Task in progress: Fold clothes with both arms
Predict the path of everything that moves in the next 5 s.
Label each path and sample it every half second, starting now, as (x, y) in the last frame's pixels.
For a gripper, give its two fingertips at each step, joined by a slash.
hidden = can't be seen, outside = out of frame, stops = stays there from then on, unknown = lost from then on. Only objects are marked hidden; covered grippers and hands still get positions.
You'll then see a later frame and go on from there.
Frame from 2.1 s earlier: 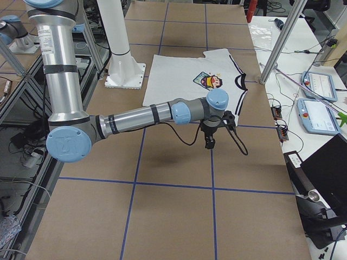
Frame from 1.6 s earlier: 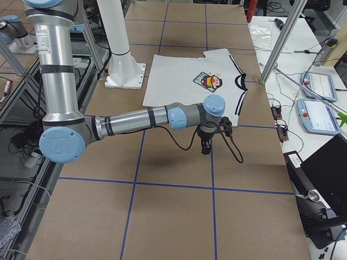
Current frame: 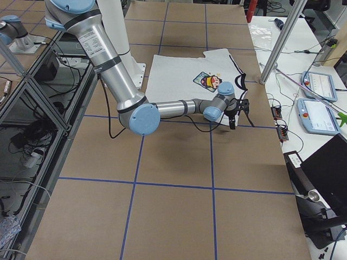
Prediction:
robot's right gripper: (233, 117)/(233, 129) (239, 118)/(238, 127) (239, 122)/(239, 124) (238, 122)/(238, 122) (239, 122)/(238, 125) (239, 121)/(237, 130) (238, 125)/(238, 127) (238, 122)/(238, 122) (235, 104)/(235, 104) (232, 94)/(232, 94) (235, 95)/(235, 95)

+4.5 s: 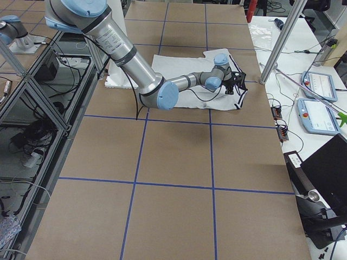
robot's left gripper: outside outside outside outside/(205, 3) (212, 13)/(210, 16) (220, 27)/(219, 31) (227, 37)/(227, 41) (227, 45)/(226, 47) (226, 47)/(226, 49) stops
robot's right gripper: (232, 94)/(232, 94) (235, 95)/(235, 95) (237, 94)/(237, 94) (239, 85)/(237, 95) (230, 78)/(227, 90) (223, 75)/(220, 87) (218, 73)/(216, 86) (216, 74)/(214, 87) (215, 76)/(213, 89) stops

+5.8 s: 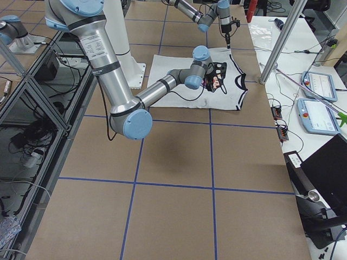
robot's left gripper: (228, 49)/(228, 49) (226, 57)/(226, 57) (229, 62)/(229, 62) (230, 61)/(230, 62) (218, 52)/(220, 52) (195, 49)/(196, 48) (191, 47)/(192, 47) stops
robot's right gripper: (215, 77)/(213, 90) (214, 77)/(212, 90) (214, 77)/(212, 90) (213, 77)/(211, 90) (210, 80)/(207, 92) (189, 76)/(183, 86) (167, 82)/(159, 91) (157, 89)/(149, 96) (155, 92)/(146, 98) (153, 97)/(145, 102) (151, 99)/(143, 104)

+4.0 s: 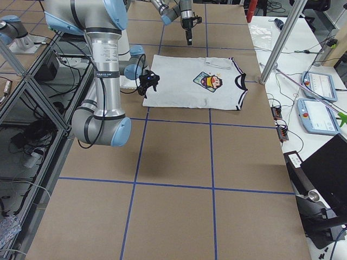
robot's right gripper: (155, 92)/(146, 98) (153, 96)/(145, 102) (152, 98)/(144, 104) (150, 99)/(142, 104) (149, 100)/(142, 105) (149, 101)/(143, 105) (148, 102)/(144, 105) (146, 103)/(146, 103) (148, 103)/(144, 105) stops

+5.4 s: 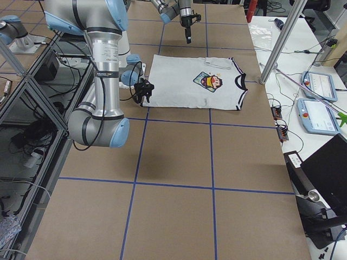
robot's left gripper: (189, 44)/(190, 44) (189, 44)/(189, 44) (189, 44)/(189, 43) (187, 45)/(189, 44) (171, 51)/(174, 53) (156, 49)/(159, 53) (152, 51)/(156, 56) (152, 53)/(155, 57) (152, 54)/(155, 58) (153, 55)/(155, 58) (156, 56)/(156, 56)
robot's right gripper: (148, 103)/(142, 107) (148, 103)/(142, 107) (146, 104)/(144, 105) (145, 100)/(145, 100) stops

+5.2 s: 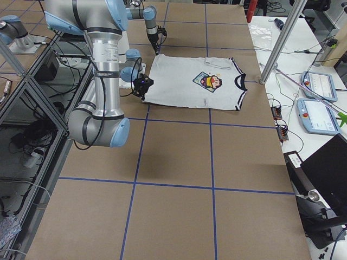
white cartoon-print T-shirt: (195, 82) (193, 81) (190, 79) (193, 80) (197, 81) (205, 82) (209, 82) (211, 82) stops
robot's left gripper: (158, 55)/(158, 55) (156, 48)/(156, 48) (152, 41)/(152, 41) (155, 39)/(155, 39) (178, 43)/(178, 43) (199, 41)/(199, 41) (211, 46)/(211, 46) (217, 48)/(218, 48) (220, 49)/(220, 49) (221, 51)/(221, 51) (221, 52)/(222, 53)
robot's right gripper: (143, 100)/(143, 100) (144, 95)/(144, 95) (140, 87)/(139, 87) (146, 85)/(146, 86) (171, 84)/(170, 85) (193, 89)/(193, 89) (212, 96)/(212, 96) (223, 99)/(223, 100) (227, 101)/(227, 101) stops

